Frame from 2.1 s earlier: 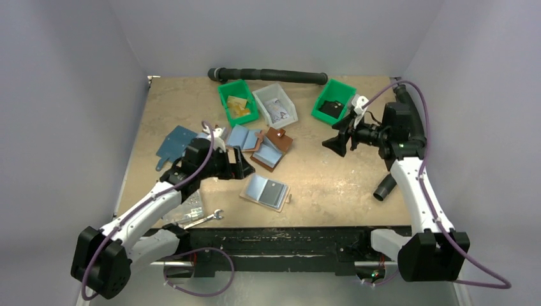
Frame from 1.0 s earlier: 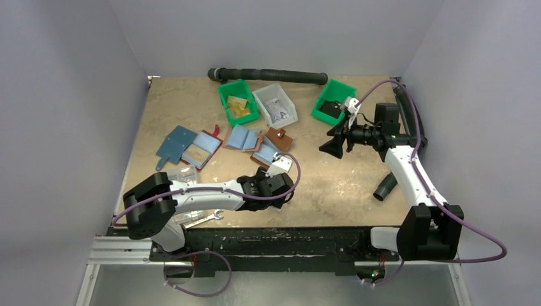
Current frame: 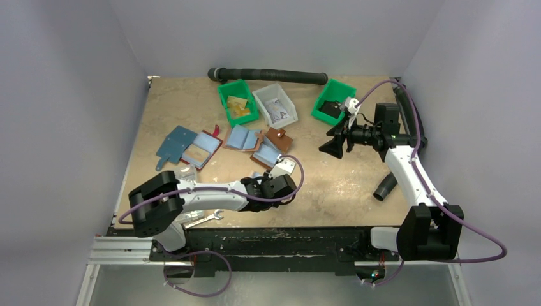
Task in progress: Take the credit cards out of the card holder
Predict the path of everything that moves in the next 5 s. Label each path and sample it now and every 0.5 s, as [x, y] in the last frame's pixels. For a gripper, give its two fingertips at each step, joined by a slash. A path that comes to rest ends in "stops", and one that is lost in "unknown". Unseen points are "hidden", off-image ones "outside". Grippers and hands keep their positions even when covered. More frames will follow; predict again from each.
beige card holder with blue sleeves: [265, 192] [266, 192] [266, 192] [266, 192] [266, 192] [267, 192] [270, 191] [271, 189] [268, 183] [266, 179] [267, 177]
black credit card: hidden hidden hidden [258, 186] [258, 185] [259, 185] [262, 186] [264, 185] [264, 180] [263, 177] [264, 175]
robot's left gripper: [270, 191]/[276, 194] [265, 185]/[270, 188] [255, 182]/[257, 183] [253, 184]/[255, 184] [256, 185]/[258, 185] [256, 185]/[256, 185] [260, 187]/[260, 187] [261, 184]/[261, 184] [260, 182]/[260, 182] [259, 178]/[259, 178] [259, 176]/[260, 176]
robot's right gripper: [319, 148]/[326, 134] [319, 148]/[326, 134] [319, 149]/[326, 135] [319, 150]/[326, 136] [319, 150]/[326, 136] [318, 150]/[325, 137] [296, 165]/[299, 151] [283, 176]/[284, 169] [273, 178]/[275, 174] [271, 178]/[272, 176] [271, 180]/[270, 178]

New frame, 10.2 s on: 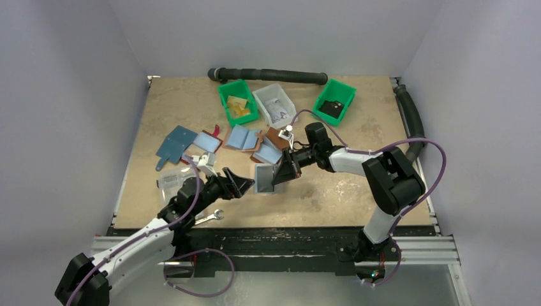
robot's left gripper: [241, 180]/[253, 180] [255, 184]/[258, 184] [258, 184]/[258, 184] [253, 183]/[253, 184] [253, 182]/[253, 182] [253, 181]/[253, 181] [253, 182]/[253, 182] [253, 182]/[254, 182] [254, 181]/[255, 182] [258, 185]/[260, 185] [262, 188]/[262, 188]

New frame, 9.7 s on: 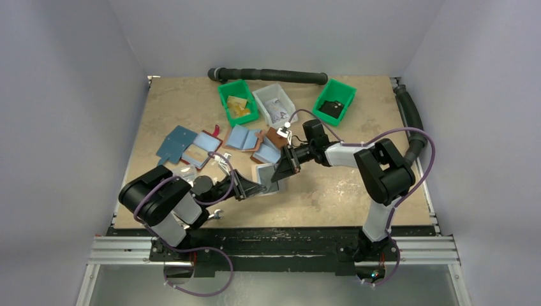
black credit card: [268, 178] [268, 179] [267, 179] [267, 179] [267, 179] [268, 178] [270, 176] [277, 169] [292, 153] [315, 120] [335, 94]
robot's left gripper: [265, 188]/[265, 188] [262, 188]/[262, 188] [262, 188]/[262, 188] [265, 187]/[265, 187] [262, 188]/[263, 188] [260, 188]/[260, 188] [259, 187]/[259, 187] [255, 192]/[255, 191] [253, 196]/[254, 195] [252, 184]/[254, 183] [229, 177]/[241, 175]
robot's right gripper: [272, 180]/[272, 180] [272, 180]/[272, 180] [273, 180]/[273, 180] [274, 179]/[273, 179] [273, 179]/[273, 179] [273, 179]/[273, 179] [275, 177]/[275, 177] [281, 169]/[281, 169] [297, 155]/[297, 155] [324, 121]/[324, 121] [334, 93]/[334, 93]

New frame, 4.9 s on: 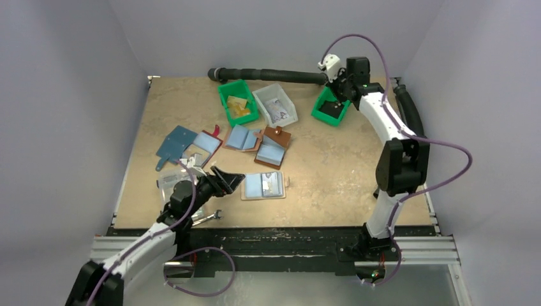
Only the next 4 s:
black credit card: [336, 91] [331, 108] hidden [332, 108] stops
robot's left gripper: [233, 176]/[243, 175] [221, 191]/[237, 187] [222, 188]/[237, 184] [235, 187]/[247, 185] [244, 186]/[252, 186] [250, 182]/[257, 182] [251, 182]/[257, 180] [251, 186]/[258, 183] [252, 186]/[260, 183]
robot's right gripper: [335, 92]/[335, 92] [338, 96]/[339, 96] [330, 106]/[333, 102] [309, 126]/[311, 122] [302, 162]/[304, 152] [298, 158]/[300, 149] [288, 166]/[290, 158] [282, 173]/[285, 166] [278, 178]/[281, 172]

